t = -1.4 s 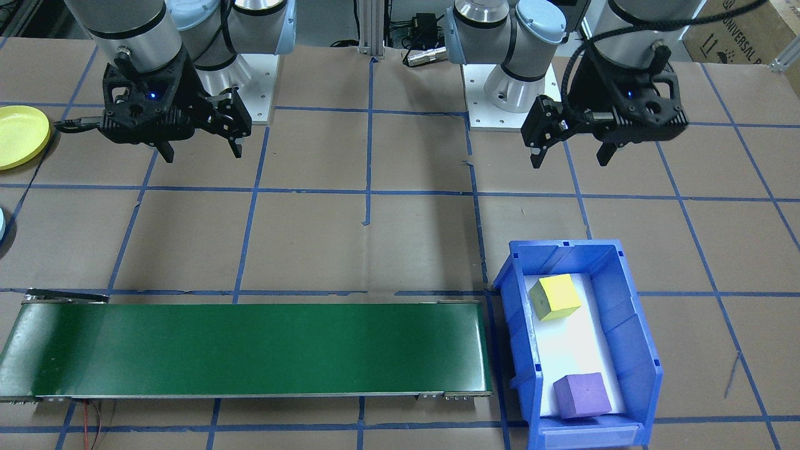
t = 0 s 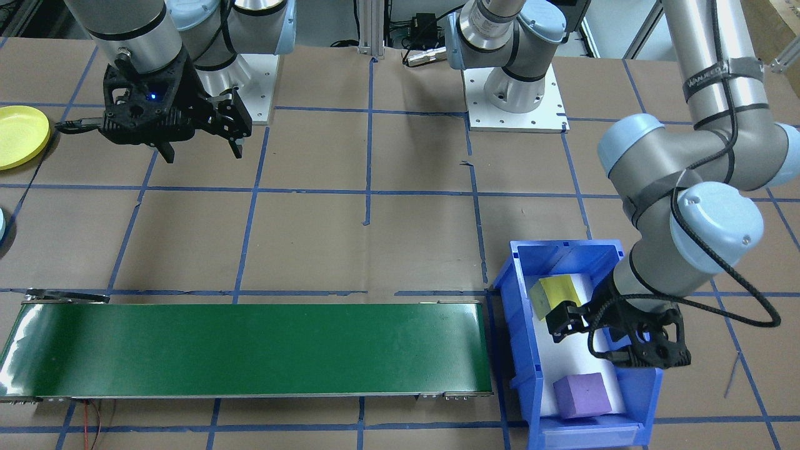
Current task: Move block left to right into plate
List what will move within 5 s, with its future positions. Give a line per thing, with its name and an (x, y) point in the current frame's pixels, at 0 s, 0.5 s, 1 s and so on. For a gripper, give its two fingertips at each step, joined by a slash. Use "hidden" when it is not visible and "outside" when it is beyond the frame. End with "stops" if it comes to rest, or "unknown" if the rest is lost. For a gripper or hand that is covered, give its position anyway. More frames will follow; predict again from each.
purple block: (581, 395) (581, 395) (581, 395) (581, 395) (576, 392) (539, 366) (501, 340) (473, 340) (447, 342) (429, 340) (412, 339)
right gripper: (555, 339)/(618, 340) (556, 382)/(618, 385) (559, 402)/(615, 404) (564, 407)/(611, 407) (563, 408)/(602, 407) (521, 379)/(563, 381) (479, 351)/(523, 355) (449, 352)/(496, 355) (421, 355)/(471, 359) (425, 329)/(484, 334) (491, 315)/(553, 318)

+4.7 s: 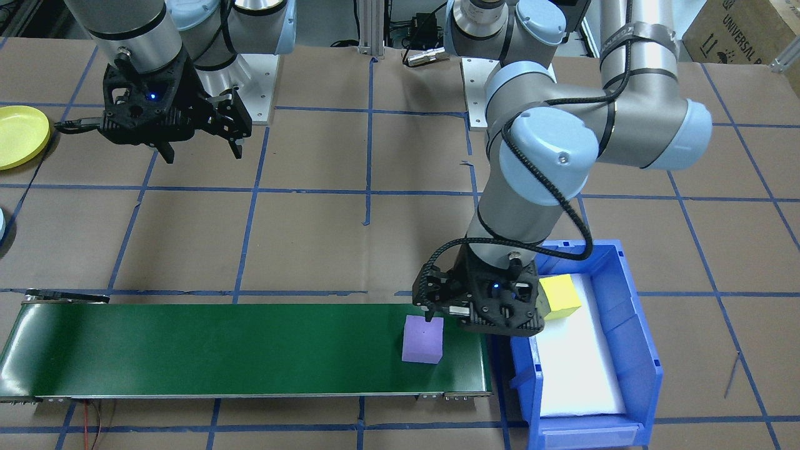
purple block: (422, 339) (406, 339) (386, 339) (367, 339) (347, 339) (327, 340) (311, 340) (292, 340) (269, 340) (247, 340) (225, 340)
yellow block: (555, 296) (555, 296) (555, 296) (555, 296) (554, 293) (553, 289) (562, 287) (555, 291) (521, 305) (487, 319) (463, 329)
left gripper: (170, 162)/(240, 157) (170, 162)/(240, 157) (170, 162)/(240, 157) (170, 162)/(240, 157) (170, 162)/(240, 157) (170, 163)/(240, 158) (160, 169)/(230, 164) (147, 187)/(210, 184) (130, 225)/(172, 226) (112, 262)/(134, 269) (100, 289)/(108, 300)
right gripper: (428, 319)/(490, 324) (535, 313)/(596, 315) (543, 310)/(591, 306) (539, 308)/(572, 298) (539, 308)/(569, 294) (540, 309)/(566, 290) (548, 309)/(577, 289) (540, 313)/(572, 296) (501, 325)/(539, 317) (462, 337)/(506, 337) (434, 345)/(483, 352)

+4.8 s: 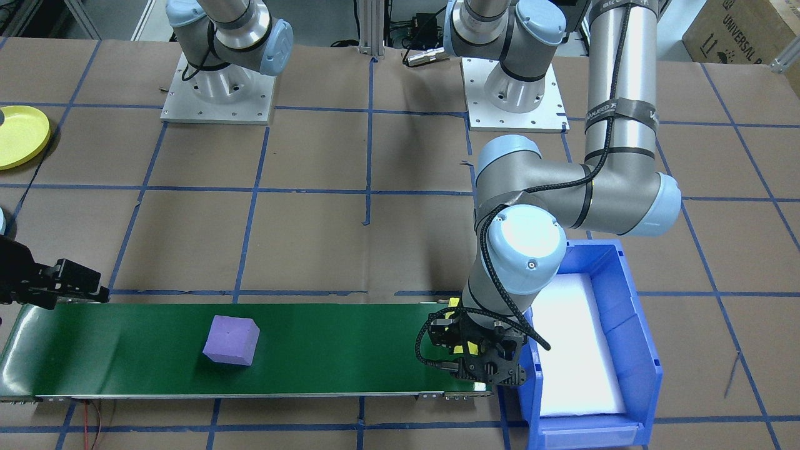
purple block: (231, 340) (213, 340) (195, 340) (173, 340) (146, 340) (125, 340) (105, 340) (95, 340) (91, 340) (58, 316) (12, 281)
yellow block: (464, 329) (460, 330) (457, 332) (442, 335) (416, 340) (395, 341) (374, 341) (356, 342) (340, 342) (318, 342) (294, 342)
left gripper: (100, 288)/(109, 297) (101, 293)/(105, 307) (102, 298)/(102, 316) (104, 301)/(103, 324) (106, 302)/(109, 333) (106, 309)/(110, 339) (105, 317)/(109, 344) (106, 321)/(110, 346) (107, 322)/(113, 346) outside outside
right gripper: (435, 345)/(484, 351) (430, 346)/(482, 353) (426, 346)/(481, 354) (422, 322)/(482, 330) (419, 276)/(487, 282) (450, 227)/(520, 233) (488, 179)/(558, 183) (505, 156)/(575, 159) (511, 147)/(581, 150) stops

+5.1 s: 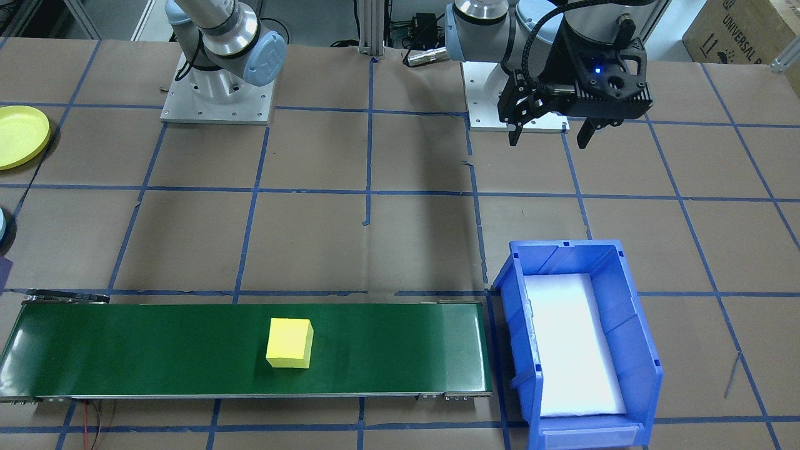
yellow block: (289, 342) (274, 342) (255, 342) (230, 342) (210, 342) (189, 343) (165, 344) (144, 344) (123, 344) (107, 343) (58, 297)
left gripper: outside outside outside outside (0, 260)/(8, 276) (38, 275)/(46, 295) (103, 300)/(112, 327) (119, 313)/(129, 339) (131, 325)/(142, 349) (123, 326)/(133, 353) outside

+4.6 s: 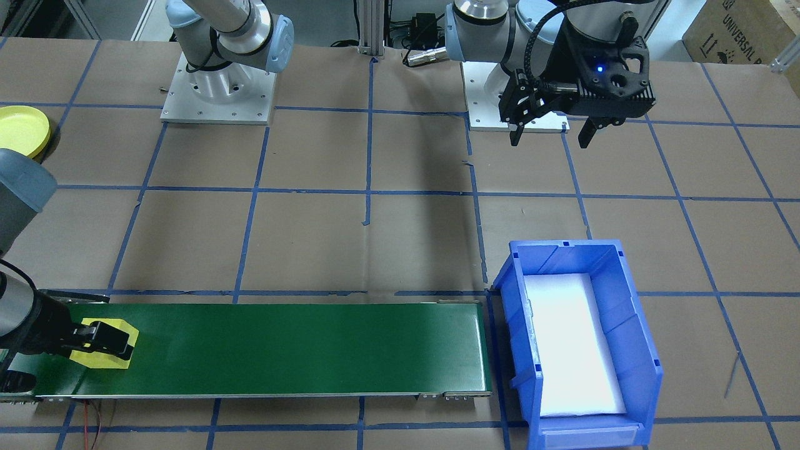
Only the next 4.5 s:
yellow block: (105, 342) (51, 290) (0, 241) hidden (2, 121) (7, 124) (13, 128) stops
left gripper: (122, 326)/(131, 354) outside outside outside outside outside outside outside outside (190, 164)/(260, 159)

